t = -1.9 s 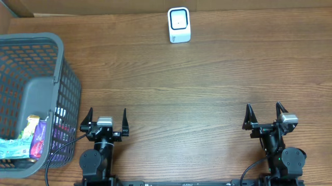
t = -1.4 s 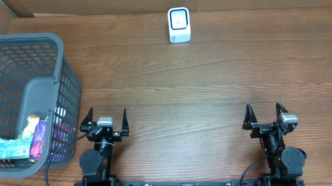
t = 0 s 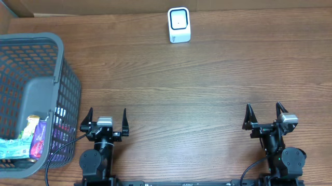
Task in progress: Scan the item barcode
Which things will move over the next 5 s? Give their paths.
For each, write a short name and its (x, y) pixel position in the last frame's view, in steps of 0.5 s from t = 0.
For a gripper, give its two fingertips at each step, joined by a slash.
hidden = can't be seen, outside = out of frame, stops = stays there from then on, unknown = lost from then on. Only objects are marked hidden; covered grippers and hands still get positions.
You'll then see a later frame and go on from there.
left gripper: (91, 107)/(125, 108) (91, 107)/(125, 108) (91, 107)/(125, 108) (91, 107)/(125, 108) (92, 106)/(125, 107) (88, 92)/(125, 97) (84, 66)/(125, 77) (109, 55)/(143, 76) (51, 51)/(72, 64) (23, 72)/(43, 84) (28, 95)/(45, 104)
right gripper: (248, 103)/(278, 102) (248, 103)/(278, 102) (248, 103)/(278, 102) (248, 103)/(278, 102) (248, 103)/(278, 102) (256, 102)/(289, 100) (262, 89)/(299, 86) (244, 81)/(262, 93) (239, 87)/(250, 102) (242, 85)/(251, 99) (241, 84)/(250, 97)

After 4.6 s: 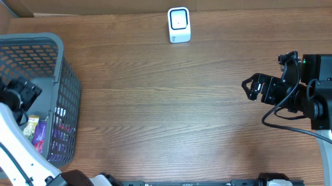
purple pad pack: (48, 137) (48, 137) (48, 137) (49, 133) (35, 78) (115, 74) (164, 94) (168, 92) stops
left gripper: (21, 78)/(41, 90) (30, 99)/(46, 107) (35, 112)/(48, 119) (32, 112)/(44, 121) (23, 64)/(30, 76) (114, 55)/(116, 68) (163, 80)/(166, 85) (123, 27)/(125, 45) (12, 84)/(31, 92) (32, 106)/(48, 111) (37, 114)/(49, 120)

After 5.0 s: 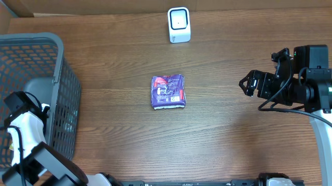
teal wipes packet: hidden hidden (22, 90) (96, 58) (156, 66) (205, 101) stops
left gripper: (37, 114)/(49, 120) (37, 114)/(48, 120) (23, 86)/(29, 96) (96, 56)/(100, 69) (159, 59)/(160, 73) (215, 83)/(213, 99) (155, 89)/(158, 102) (96, 95)/(104, 105) (36, 101)/(50, 108) (35, 104)/(48, 114) (34, 107)/(46, 120)
right gripper: (239, 83)/(247, 95) (239, 83)/(247, 95) (239, 83)/(247, 95) (239, 83)/(247, 95) (242, 80)/(251, 92) (248, 76)/(256, 87) (248, 77)/(256, 87) (248, 77)/(255, 88) stops

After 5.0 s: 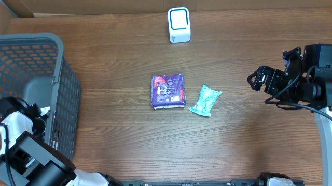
white tube with gold cap: (38, 132) (27, 88) (26, 56) (71, 72) (115, 88) (141, 98) stops
left gripper: (34, 107)/(46, 120) (24, 74)/(33, 86) (26, 49)/(32, 62) (75, 62)/(79, 76) (123, 75)/(125, 91) (141, 76)/(144, 93) (67, 71)/(78, 87) (23, 76)/(40, 90) (27, 95)/(41, 109) (30, 115)/(41, 128) (32, 107)/(40, 122)

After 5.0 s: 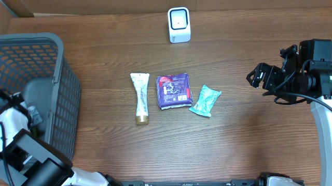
green and yellow pouch: hidden (16, 55) (146, 58) (184, 70) (222, 81) (237, 85) stops
left gripper: (32, 107)/(40, 122) (19, 48)/(25, 62) (146, 48)/(146, 61) (174, 49)/(175, 63) (202, 50)/(205, 64) (159, 54)/(164, 76) (99, 55)/(107, 80) (97, 65)/(105, 86) (115, 80)/(122, 97) (112, 81)/(118, 96) (112, 81)/(118, 96)
right gripper: (246, 78)/(254, 86) (246, 78)/(254, 86) (246, 78)/(254, 86) (246, 78)/(254, 86) (246, 78)/(254, 86) (246, 74)/(253, 83) (241, 75)/(247, 80) (237, 76)/(244, 79) (235, 76)/(242, 79) (233, 79)/(240, 83) (236, 82)/(242, 88)

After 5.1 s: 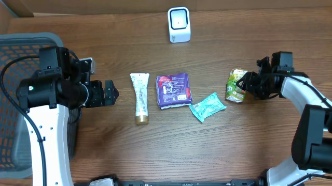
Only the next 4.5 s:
green and yellow pouch: (237, 85) (233, 82) (233, 66) (233, 38) (220, 28) hidden hidden (176, 5) (173, 7) (170, 4)
right gripper: (237, 83)/(242, 89) (234, 81)/(239, 85) (235, 65)/(240, 68) (237, 37)/(239, 41) (223, 28)/(225, 32) (196, 16)/(199, 20) (182, 8)/(186, 10) (176, 6)/(181, 7) (172, 7)/(176, 7) (169, 4)/(173, 4)

